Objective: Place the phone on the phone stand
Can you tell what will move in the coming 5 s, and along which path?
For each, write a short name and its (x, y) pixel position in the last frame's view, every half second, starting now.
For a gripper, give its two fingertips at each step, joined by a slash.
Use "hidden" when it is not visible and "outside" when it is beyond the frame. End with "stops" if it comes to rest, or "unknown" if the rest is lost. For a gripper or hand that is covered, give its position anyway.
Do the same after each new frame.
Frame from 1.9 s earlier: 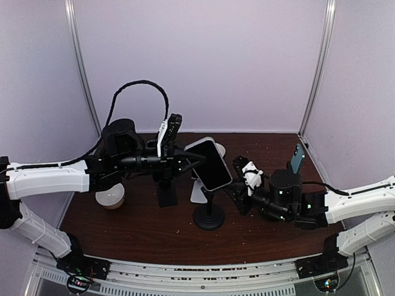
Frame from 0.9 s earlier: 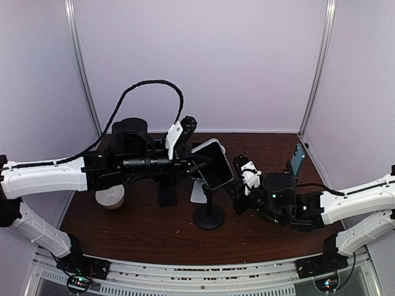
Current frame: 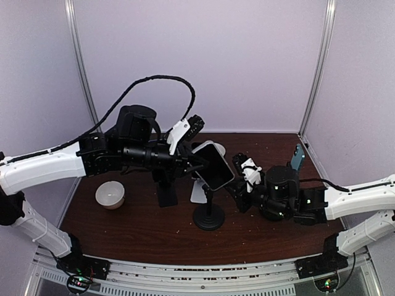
black phone in clear case: (213, 165) (211, 180) (211, 188) (211, 187) (209, 185) (206, 182) (206, 179) (209, 180) (211, 177) (210, 173) (206, 165)
left gripper: (209, 164)/(206, 163) (207, 177)/(205, 176) (207, 185)/(205, 184) (207, 185)/(205, 184) (206, 186)/(204, 184) (205, 187)/(203, 184) (208, 181)/(206, 178) (215, 175)/(212, 174) (218, 169)/(215, 168) (216, 164)/(213, 163) (211, 157)/(208, 155)
right gripper: (225, 187)/(230, 181) (227, 186)/(239, 172) (226, 187)/(238, 170) (221, 189)/(226, 176) (219, 183)/(223, 175) (217, 178)/(219, 175) (219, 176)/(221, 172) (226, 177)/(231, 168) (229, 183)/(237, 173) (227, 191)/(236, 181) (222, 193)/(232, 182)

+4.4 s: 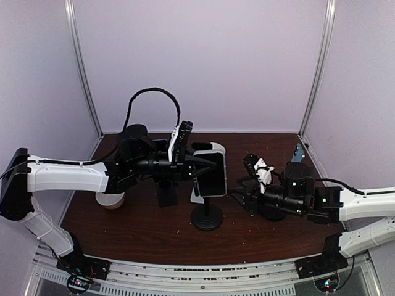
black phone in clear case: (210, 174) (207, 166) (206, 162) (208, 164) (207, 163) (212, 162) (216, 160) (217, 159) (217, 160) (213, 178) (212, 183)
left gripper: (217, 165)/(214, 164) (212, 158)/(209, 156) (210, 154)/(207, 153) (212, 155)/(209, 154) (210, 154)/(207, 153) (216, 153)/(213, 152) (221, 151)/(217, 150) (221, 151)/(217, 149) (220, 154)/(217, 152) (217, 171)/(213, 171) (217, 176)/(213, 175)
right gripper: (228, 191)/(236, 181) (222, 193)/(233, 182) (217, 193)/(228, 183) (216, 190)/(223, 184) (219, 188)/(224, 184) (222, 187)/(225, 183) (223, 184)/(227, 181) (225, 182)/(229, 179) (223, 185)/(230, 180) (222, 188)/(237, 173) (221, 190)/(232, 177)

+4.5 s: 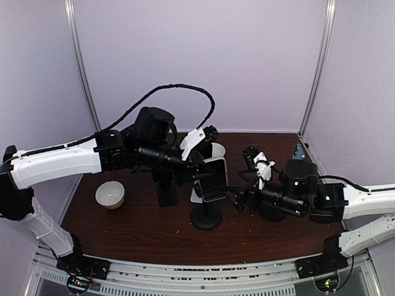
black phone in clear case: (212, 179) (212, 183) (212, 186) (213, 189) (216, 184) (217, 181) (213, 180) (209, 179) (206, 180) (206, 182) (205, 184)
left gripper: (217, 172)/(213, 172) (217, 176)/(213, 175) (217, 179)/(213, 179) (215, 182)/(211, 178) (202, 177)/(195, 159) (195, 188)/(185, 164) (199, 190)/(192, 174) (204, 187)/(199, 179) (207, 184)/(204, 182) (206, 180)/(203, 178) (205, 175)/(202, 174)
right gripper: (222, 189)/(238, 172) (221, 190)/(232, 178) (220, 191)/(226, 183) (219, 191)/(221, 187) (221, 187)/(223, 184) (222, 184)/(225, 182) (218, 183)/(221, 181) (213, 183)/(216, 180) (210, 183)/(213, 181) (210, 186)/(213, 183) (210, 188)/(213, 185)

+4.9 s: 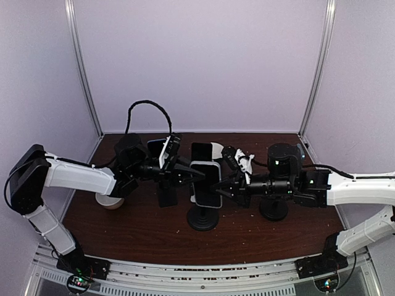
black phone in clear case: (206, 184) (201, 182) (197, 180) (193, 177) (197, 175) (193, 174) (195, 171) (201, 170) (201, 164) (202, 157) (199, 161)
left gripper: (206, 176)/(202, 175) (201, 173)/(198, 172) (197, 171)/(194, 170) (194, 169)/(191, 167) (198, 166)/(195, 165) (193, 165)/(190, 164) (195, 163)/(192, 162) (200, 163)/(197, 162) (199, 158)/(196, 156) (200, 150)/(197, 149) (197, 154)/(194, 153)
right gripper: (210, 187)/(213, 185) (210, 189)/(213, 186) (209, 190)/(213, 186) (209, 191)/(213, 187) (210, 190)/(213, 185) (208, 187)/(212, 183) (211, 186)/(215, 182) (216, 183)/(219, 180) (215, 183)/(218, 180) (212, 185)/(215, 181) (211, 186)/(214, 182)

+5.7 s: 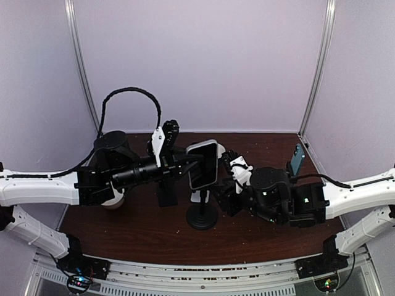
black phone in clear case: (202, 165) (202, 165) (198, 179) (173, 174) (170, 180) (173, 167) (193, 159) (165, 171) (169, 222) (173, 231) (179, 234)
left gripper: (204, 158)/(200, 157) (203, 158)/(200, 157) (200, 172)/(197, 171) (176, 168)/(172, 167) (172, 172)/(169, 171) (176, 160)/(172, 158) (194, 152)/(190, 151) (165, 161)/(161, 160) (166, 210)/(165, 213) (170, 219)/(168, 221) (179, 192)/(169, 188)
right gripper: (209, 187)/(214, 183) (210, 186)/(214, 182) (218, 181)/(221, 178) (219, 181)/(222, 178) (215, 184)/(219, 181) (216, 173)/(231, 158) (210, 174)/(215, 147) (217, 176)/(235, 159) (217, 186)/(236, 172) (217, 188)/(229, 180) (213, 188)/(222, 181)

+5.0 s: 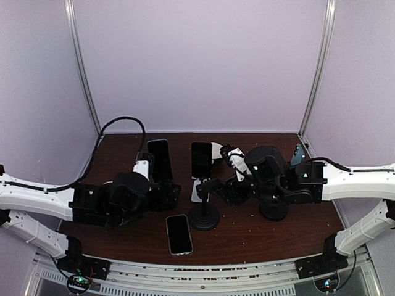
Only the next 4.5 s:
black round-base clamp phone stand: (205, 207) (205, 207) (205, 207) (205, 207) (204, 206) (199, 211) (202, 208) (205, 205) (201, 210) (198, 214)
left gripper: (180, 189)/(169, 185) (205, 201)/(192, 194) (206, 200)/(197, 195) (202, 194)/(195, 191) (196, 187)/(192, 184) (190, 191)/(187, 189) (186, 196)/(182, 192) (179, 202)/(173, 194) (186, 205)/(172, 192) (191, 207)/(172, 190)
right gripper: (213, 187)/(222, 181) (215, 184)/(220, 179) (217, 186)/(221, 182) (216, 186)/(221, 182) (217, 186)/(221, 182) (214, 189)/(218, 185) (223, 186)/(227, 183) (234, 182)/(238, 178) (222, 186)/(226, 183) (215, 189)/(218, 186)

